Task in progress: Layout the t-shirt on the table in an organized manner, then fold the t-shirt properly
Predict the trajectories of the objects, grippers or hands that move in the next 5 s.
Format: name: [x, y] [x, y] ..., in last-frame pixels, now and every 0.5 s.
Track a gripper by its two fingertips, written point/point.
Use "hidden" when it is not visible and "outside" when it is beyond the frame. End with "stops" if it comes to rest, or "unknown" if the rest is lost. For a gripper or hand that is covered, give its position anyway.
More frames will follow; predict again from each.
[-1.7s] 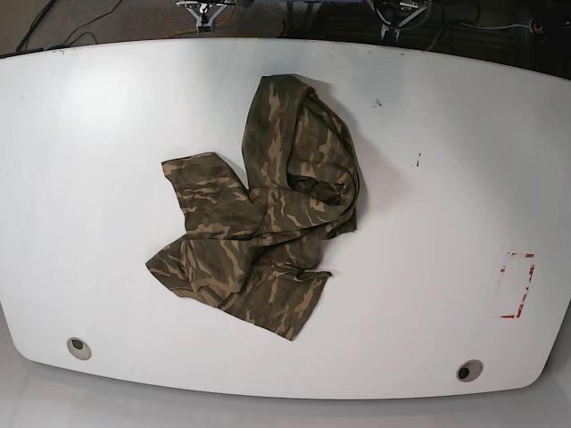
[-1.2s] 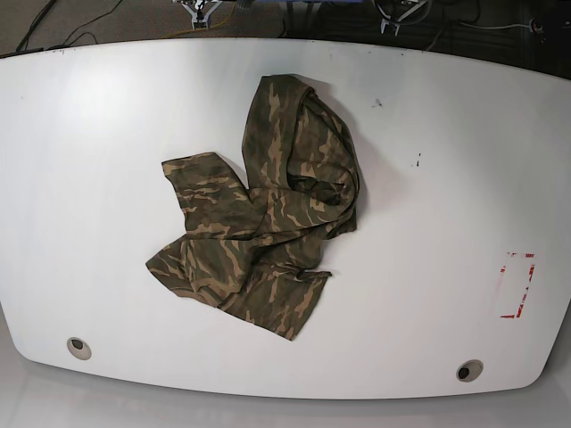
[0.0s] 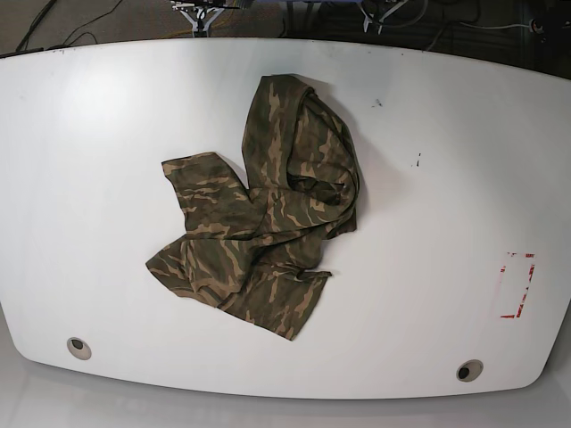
robot's left gripper: [379, 5]/[359, 1] [388, 19]/[364, 15] [394, 7]/[370, 2] outside outside outside outside [498, 6]/[461, 4] [495, 26]/[458, 24] [503, 65]/[465, 65] [506, 93]/[467, 94]
robot's right gripper: [214, 1]/[210, 1] outside outside outside outside outside outside outside/[157, 0] [176, 28]/[155, 30] [174, 66]/[153, 67] [173, 106]/[151, 106]

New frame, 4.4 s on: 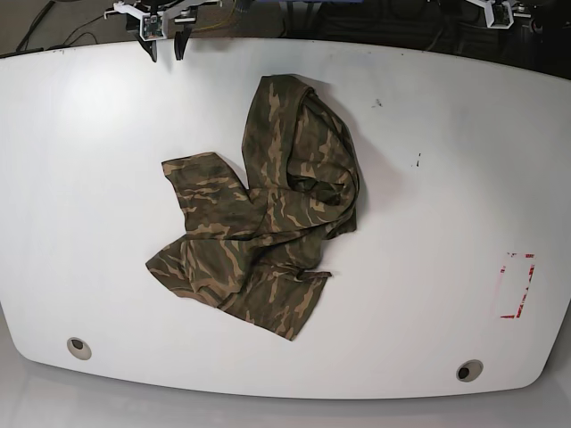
robot's left gripper: [502, 56]/[464, 55] [505, 87]/[467, 87] [506, 111]/[467, 113] [506, 133]/[466, 135] [493, 149]/[452, 148] [487, 166]/[446, 166] [485, 169]/[445, 168] [485, 169]/[445, 169] [485, 169]/[445, 169] [485, 169]/[445, 168] [466, 175]/[426, 171]
robot's right gripper: [175, 58]/[154, 59] [173, 95]/[152, 95] [171, 146]/[149, 145] [179, 182]/[154, 182] [181, 228]/[148, 224] [177, 232]/[152, 223] [175, 229]/[156, 216] [208, 230]/[188, 220] [219, 231]/[199, 221] [205, 221]/[198, 218] [197, 217]/[196, 216]

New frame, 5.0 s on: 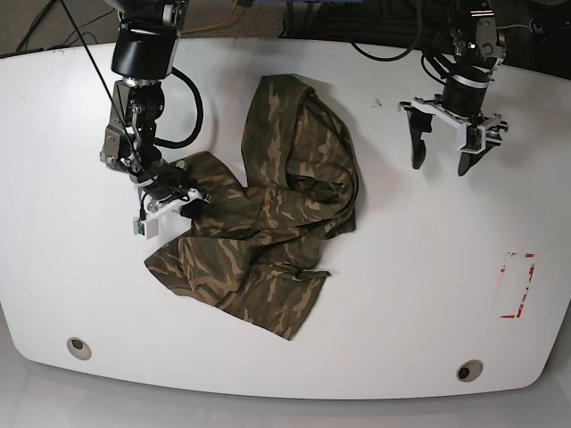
camouflage t-shirt: [264, 216] [263, 215] [261, 214] [260, 214] [259, 213] [259, 212] [258, 213] [258, 214] [263, 223] [273, 238] [299, 253]
robot's left gripper: [466, 175]/[426, 171] [440, 187]/[384, 173] [375, 168]/[325, 137] [369, 145]/[323, 108] [333, 120]/[292, 81] [315, 112]/[283, 79] [304, 105]/[283, 82] [298, 100]/[296, 98] [345, 141]/[342, 139] [403, 182]/[400, 180] [479, 260]/[476, 259]
robot's right gripper: [197, 217]/[196, 216] [194, 213]/[193, 213] [193, 213]/[192, 213] [190, 213]/[189, 212] [190, 206]/[189, 206] [190, 203]/[189, 203] [190, 203]/[189, 203] [190, 203]/[189, 203] [186, 214]/[185, 214] [178, 234]/[177, 234] [155, 262]/[154, 262]

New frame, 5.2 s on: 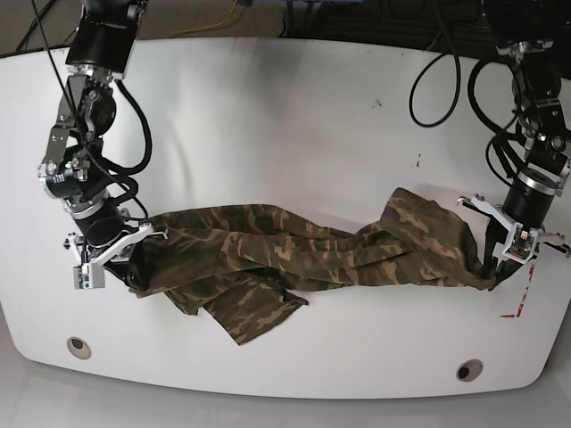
camouflage t-shirt: [310, 259] [320, 292] [326, 351] [352, 379] [362, 379] [349, 340] [328, 273] [319, 232] [315, 223] stops
robot's left gripper: [489, 288]/[486, 287] [519, 369]/[515, 367] outside outside outside [541, 426]/[537, 425] [520, 283]/[518, 281] [498, 205]/[495, 204] [490, 164]/[487, 162] [493, 162]/[485, 155] [502, 169]/[479, 149]
robot's right gripper: [143, 283]/[142, 283] [127, 346]/[126, 346] [100, 418]/[98, 418] outside outside outside [125, 301]/[124, 302] [141, 210]/[140, 210] [157, 158]/[156, 158] [176, 153]/[155, 155] [155, 188]/[125, 189]

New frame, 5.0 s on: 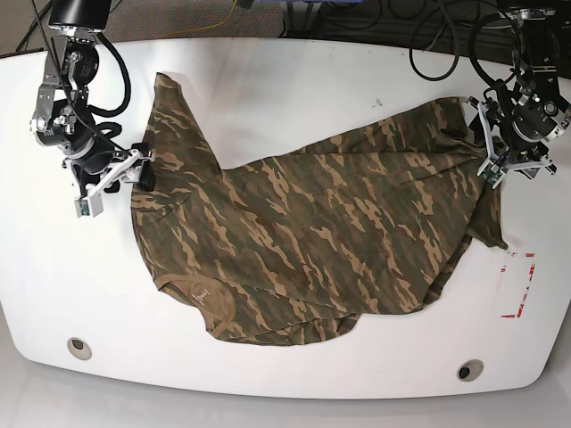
robot's left gripper: [502, 169]/[479, 149] [512, 200]/[485, 183] [525, 222]/[495, 208] [556, 219]/[526, 208] [569, 200]/[540, 191] [548, 153]/[519, 143] [525, 125]/[496, 117] [495, 129]/[464, 124] [501, 119]/[470, 116] [481, 115]/[450, 110] [469, 103]/[440, 100]
robot's right gripper: [155, 188]/[125, 189] [130, 215]/[106, 204] [133, 209]/[111, 195] [169, 202]/[146, 190] [190, 202]/[170, 194] [181, 195]/[180, 194] [182, 195]/[181, 195] [182, 195]/[181, 195] [182, 195]/[181, 195] [184, 195]/[183, 195] [188, 195]/[187, 195]

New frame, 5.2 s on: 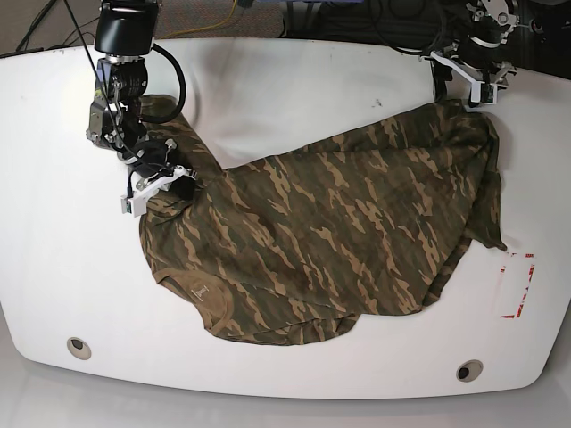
camouflage t-shirt: [319, 223] [318, 223] [318, 224] [317, 212] [316, 200] [315, 190] [310, 189] [305, 187] [300, 202] [310, 243] [326, 266]
robot's left gripper: [469, 106]/[440, 103] [464, 117]/[436, 113] [441, 124]/[430, 121] [438, 127]/[435, 126] [477, 132]/[474, 131] [519, 147]/[516, 146] [511, 117]/[508, 116] [481, 114]/[479, 113] [467, 195]/[464, 193] [445, 285]/[442, 283] [475, 358]/[472, 356]
robot's right gripper: [188, 195]/[187, 195] [186, 195]/[185, 195] [185, 195]/[184, 195] [184, 191]/[183, 191] [185, 172]/[184, 172] [193, 143]/[192, 144] [174, 127]/[173, 127] [167, 123]/[166, 123] [160, 166]/[159, 166] [142, 248]/[141, 247] [141, 303]/[140, 303]

